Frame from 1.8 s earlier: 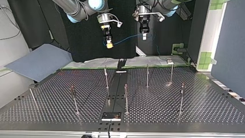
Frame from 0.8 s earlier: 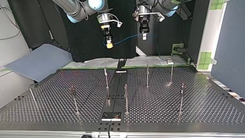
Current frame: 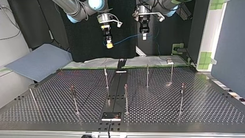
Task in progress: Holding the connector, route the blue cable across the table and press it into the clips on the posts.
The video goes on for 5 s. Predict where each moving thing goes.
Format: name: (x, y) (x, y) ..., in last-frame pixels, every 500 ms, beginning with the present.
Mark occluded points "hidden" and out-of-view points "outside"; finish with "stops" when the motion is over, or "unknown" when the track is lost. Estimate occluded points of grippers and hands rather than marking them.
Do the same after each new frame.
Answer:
blue cable with connector: (141, 35) (140, 35) (140, 35) (140, 35) (140, 35) (142, 35) (144, 36) (145, 39) (147, 42) (151, 44) (155, 46)
robot's left gripper: (144, 39) (144, 39) (144, 39) (144, 39) (144, 39) (149, 38) (151, 39) (149, 43) (157, 47) (165, 47) (173, 55)
robot's right gripper: (110, 46) (110, 46) (110, 46) (110, 46) (110, 46) (111, 45) (111, 41) (114, 44) (119, 52) (124, 57) (131, 60)

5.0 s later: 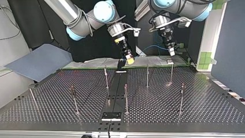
blue cable with connector: (155, 46) (158, 54) (162, 63) (165, 71) (168, 79) (171, 85) (170, 87) (170, 87) (171, 86) stops
robot's left gripper: (173, 55) (181, 62) (187, 72) (193, 80) (197, 86) (198, 92) (200, 96) (192, 96) (196, 91) (195, 82) (187, 78)
robot's right gripper: (131, 60) (136, 66) (138, 72) (141, 78) (146, 84) (146, 98) (144, 100) (141, 99) (142, 98) (144, 92) (142, 88)

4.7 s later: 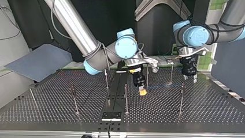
blue cable with connector: (171, 85) (169, 86) (169, 86) (169, 87) (169, 86) (170, 86) (170, 86) (171, 84) (170, 78) (170, 74) (169, 73)
robot's left gripper: (192, 81) (187, 75) (183, 72) (171, 76) (169, 84) (170, 92) (172, 93) (172, 91) (170, 81) (164, 67) (160, 63)
robot's right gripper: (143, 90) (141, 89) (140, 90) (139, 90) (138, 90) (138, 90) (138, 90) (138, 89) (135, 79) (133, 72) (133, 68)

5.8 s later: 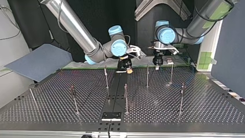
blue cable with connector: (168, 71) (169, 73) (170, 76) (169, 76) (168, 75) (167, 75) stops
robot's left gripper: (157, 69) (158, 76) (159, 78) (160, 75) (158, 68) (153, 62) (142, 61) (139, 67) (137, 71) stops
robot's right gripper: (130, 69) (126, 72) (123, 75) (123, 75) (122, 76) (122, 75) (121, 75) (121, 72) stops

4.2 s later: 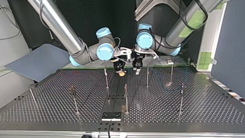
blue cable with connector: (165, 75) (165, 75) (165, 75) (164, 75) (162, 76) (160, 76) (158, 77) (157, 78) (155, 78) stops
robot's left gripper: (136, 72) (135, 72) (136, 72) (139, 75) (141, 79) (143, 84) (141, 86) (138, 92) (140, 102) (141, 101) (140, 97)
robot's right gripper: (122, 71) (122, 72) (122, 72) (119, 77) (115, 80) (113, 81) (110, 83) (108, 86) (101, 94) (97, 96) (97, 95)

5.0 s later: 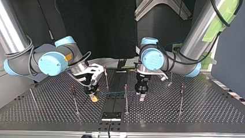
blue cable with connector: (153, 78) (153, 75) (152, 73) (152, 72) (151, 71) (150, 71) (150, 71) (150, 71) (150, 71) (150, 72) (150, 73)
robot's left gripper: (140, 97) (140, 87) (136, 81) (122, 80) (115, 83) (112, 86) (112, 91) (110, 97) (111, 100) (113, 95) (116, 85)
robot's right gripper: (97, 95) (92, 96) (89, 96) (87, 97) (86, 95) (84, 93) (84, 92) (84, 92) (83, 93) (84, 92) (87, 86)

